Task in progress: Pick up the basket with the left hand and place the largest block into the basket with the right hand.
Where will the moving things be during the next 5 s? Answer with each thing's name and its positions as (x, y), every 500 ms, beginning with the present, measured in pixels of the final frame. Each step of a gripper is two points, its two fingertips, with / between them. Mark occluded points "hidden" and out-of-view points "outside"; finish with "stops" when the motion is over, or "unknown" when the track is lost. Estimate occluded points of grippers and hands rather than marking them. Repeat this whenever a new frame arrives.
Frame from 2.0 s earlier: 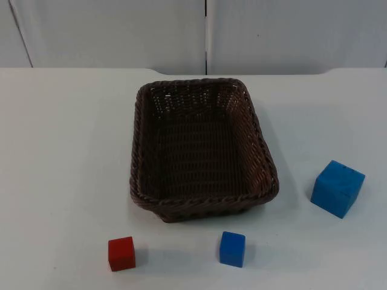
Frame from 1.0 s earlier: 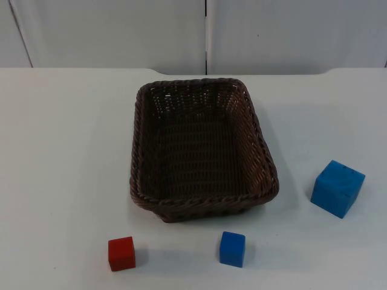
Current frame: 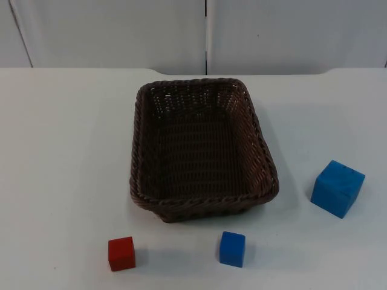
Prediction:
dark brown wicker basket: (202, 150) (202, 150) (202, 150) (202, 150) (202, 150) (202, 150) (202, 150) (201, 151) (201, 151) (202, 139) (206, 109)
robot's left gripper: outside outside outside/(18, 69) outside/(57, 54) (66, 97)/(120, 88) (82, 130)/(132, 119) (125, 154)/(173, 140) (129, 171)/(176, 155) (149, 164)/(159, 160) (156, 148)/(162, 145) (159, 97)/(165, 93)

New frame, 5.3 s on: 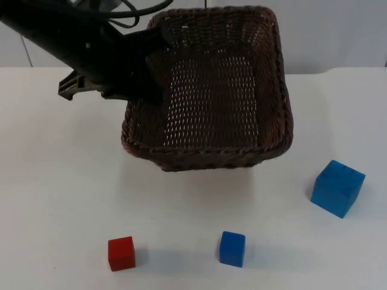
dark brown wicker basket: (209, 91) (174, 117) (143, 147) (132, 176) stops
robot's left gripper: (159, 102)/(166, 98) (128, 119)/(135, 116) (94, 149)/(102, 145) (84, 174)/(92, 171) stops
robot's right gripper: outside outside outside outside outside outside outside outside outside (371, 138)/outside (333, 182)/(372, 160)

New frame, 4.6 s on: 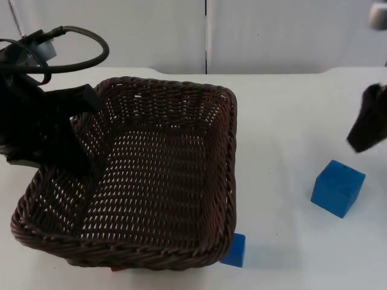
large blue block: (338, 188) (338, 188) (338, 189) (337, 189) (343, 150) (365, 73) (377, 40) (365, 39) (313, 53) (239, 79) (166, 106)
robot's right gripper: (356, 149)/outside (329, 180)/(367, 157) (319, 204)/(356, 181) (321, 204)/(350, 187) (331, 174)/(352, 162) (370, 62)/outside (379, 48)/outside (368, 44)/outside (301, 34)/(329, 24) (227, 44)/(254, 37) (152, 111)/(177, 100)

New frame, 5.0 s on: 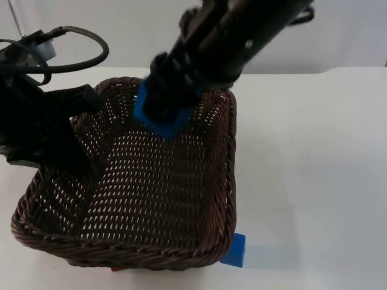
dark brown wicker basket: (132, 175) (132, 176) (132, 177) (138, 171) (146, 163) (148, 161) (148, 155) (168, 115) (207, 121) (218, 137) (218, 137)
large blue block: (166, 106) (168, 142) (172, 156) (176, 148) (180, 138) (181, 135) (179, 132) (186, 97) (221, 108) (232, 125) (232, 125)
robot's left gripper: (83, 173)/(92, 170) (83, 173)/(92, 170) (83, 174)/(91, 171) (89, 170)/(97, 166) (94, 167)/(102, 162) (97, 163)/(104, 158) (94, 157)/(102, 153) (116, 122)/(123, 118) (163, 130)/(169, 127) (167, 145)/(188, 134) (146, 148)/(182, 130)
robot's right gripper: (152, 111)/(177, 100) (155, 147)/(180, 134) (150, 114)/(184, 99) outside outside outside outside outside outside outside outside

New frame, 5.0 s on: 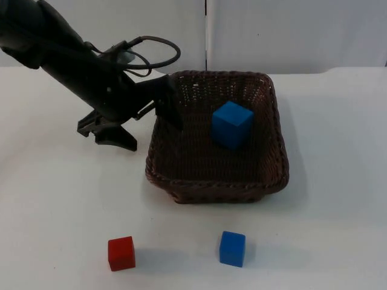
robot's left gripper: (146, 148)/(182, 130) (136, 110)/(174, 93) (125, 104)/(167, 87) (120, 115)/(168, 100) (113, 91)/(167, 77) (68, 42)/(129, 25) outside outside outside outside outside

